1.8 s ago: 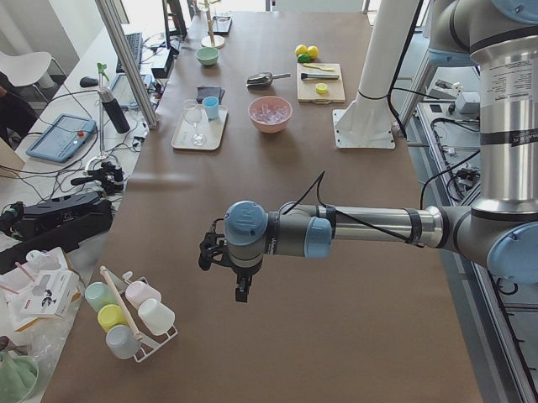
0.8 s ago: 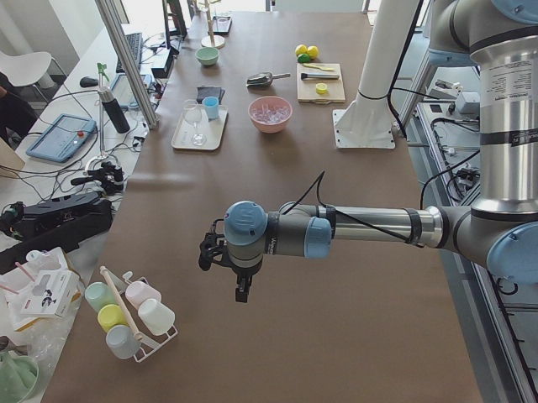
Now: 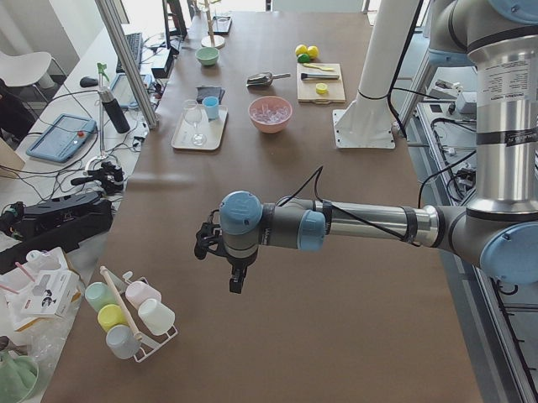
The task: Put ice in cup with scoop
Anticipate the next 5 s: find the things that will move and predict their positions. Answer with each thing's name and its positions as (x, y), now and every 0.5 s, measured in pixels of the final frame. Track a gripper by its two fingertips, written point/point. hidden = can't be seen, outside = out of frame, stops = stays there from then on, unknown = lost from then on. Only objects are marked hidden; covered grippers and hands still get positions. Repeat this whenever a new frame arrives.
metal scoop: (263, 80) (263, 80) (263, 80) (263, 80) (263, 80) (263, 80) (263, 79) (262, 77) (258, 69) (254, 62) (253, 55)
robot's left gripper: (238, 286)/(246, 255) (234, 262)/(245, 235) (228, 240)/(242, 216) (230, 217)/(249, 198) (238, 195)/(259, 182) (248, 173)/(269, 166) (253, 163)/(274, 159) (261, 156)/(282, 154) (263, 148)/(283, 147) (261, 141)/(281, 140) (261, 138)/(280, 137)
robot's right gripper: (271, 11)/(271, 4) (270, 30)/(271, 23) (274, 58)/(274, 49) (284, 77)/(284, 67) (284, 82)/(283, 73) (284, 83)/(284, 75) (284, 83)/(284, 76) (285, 81)/(285, 79) (285, 78)/(285, 76) (274, 60)/(274, 58) (272, 50)/(271, 48)

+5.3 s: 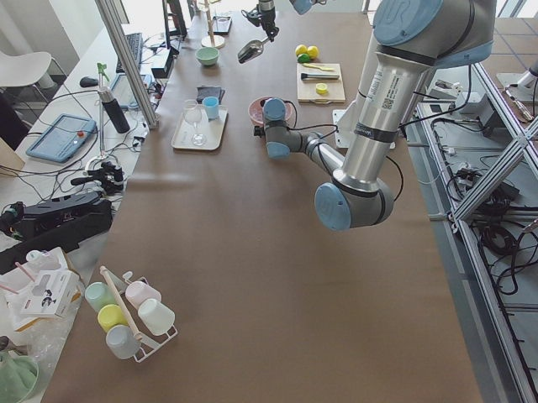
metal scoop: (252, 50) (258, 52) (264, 54) (270, 55) (274, 63) (278, 70) (278, 76) (279, 81) (279, 86) (279, 91) (276, 95)
robot's right gripper: (273, 43)/(271, 41) (273, 34)/(270, 33) (273, 33)/(270, 32) (283, 34)/(279, 33) (288, 37)/(284, 36) (289, 41)/(285, 40) (287, 45)/(283, 44) (286, 53)/(282, 53) (287, 60)/(283, 59) (286, 65)/(282, 65) (284, 70)/(280, 69)

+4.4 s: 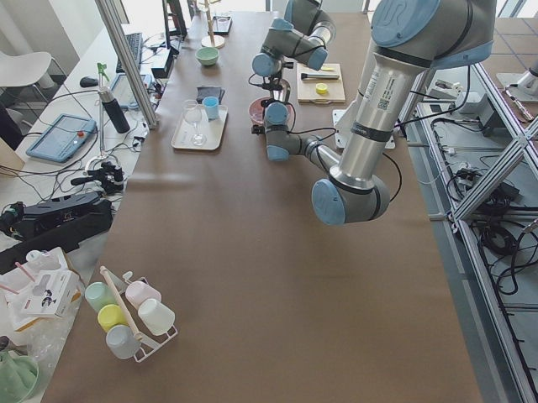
metal scoop: (280, 90) (277, 94) (274, 98) (272, 102) (273, 101) (276, 100) (279, 101) (282, 102) stops
pink bowl of ice: (270, 114) (270, 114) (269, 115) (269, 115) (270, 114) (273, 112) (276, 112) (279, 113) (281, 114) stops
robot's right gripper: (287, 64)/(283, 63) (285, 68)/(281, 67) (281, 75)/(277, 74) (278, 79)/(274, 79) (278, 78)/(274, 77) (279, 78)/(275, 78) (278, 83)/(274, 83) (279, 88)/(275, 88) (283, 93)/(279, 94) stops

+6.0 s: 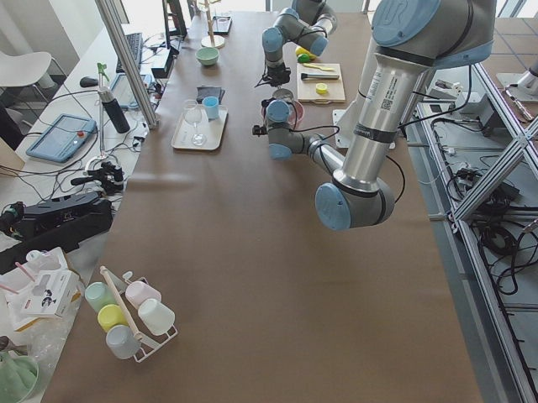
metal scoop: (282, 96) (275, 91) (265, 86) (251, 80) (245, 75) (242, 72) (239, 68) (231, 72) (224, 77) (224, 82) (223, 88)
robot's left gripper: (259, 135)/(278, 135) (260, 135)/(280, 135) (259, 141)/(280, 140) (254, 155)/(275, 150) (246, 184)/(267, 172) (240, 203)/(259, 187) (236, 226)/(252, 205) (237, 257)/(249, 232) (242, 282)/(250, 252) (248, 285)/(253, 254) (250, 286)/(254, 255)
robot's right gripper: (281, 85)/(277, 86) (277, 80)/(273, 81) (275, 76)/(271, 76) (273, 75)/(270, 73) (267, 75)/(266, 73) (266, 74)/(266, 72) (266, 74)/(266, 72) (264, 73)/(264, 71) (253, 82)/(253, 80) (249, 86)/(250, 85) (252, 86)/(253, 85)

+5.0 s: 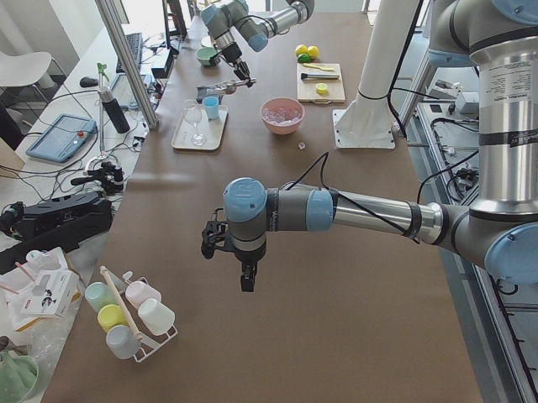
metal scoop: (223, 88) (224, 88) (225, 87) (227, 87) (228, 87) (229, 85) (232, 81) (234, 77) (245, 75) (261, 75) (268, 75)
robot's left gripper: (250, 286)/(254, 255) (251, 289)/(255, 258) (251, 291)/(254, 260) (251, 292)/(254, 261) (251, 295)/(254, 263) stops
robot's right gripper: (252, 86)/(253, 85) (253, 84)/(254, 83) (253, 81)/(254, 81) (253, 79)/(255, 79) (254, 79)/(256, 78) (254, 78)/(256, 78) (254, 78)/(256, 77) (258, 75)/(259, 75) (271, 73)/(272, 71) (289, 76)/(289, 74) (294, 77)/(294, 75)

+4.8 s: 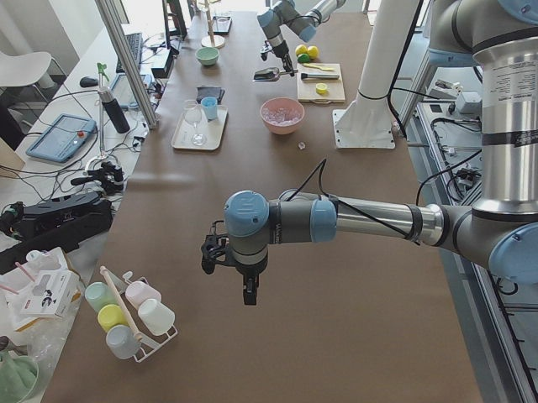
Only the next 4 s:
metal scoop: (269, 75) (267, 75) (266, 75) (264, 75) (261, 76) (259, 77) stops
robot's right gripper: (294, 77)/(294, 75) (293, 77)/(293, 75) (291, 77)/(290, 75) (286, 77)/(286, 74) (283, 79)/(283, 77) (283, 79)/(283, 77) (282, 81)/(282, 79) (281, 83)/(281, 78) (280, 82)/(279, 74)

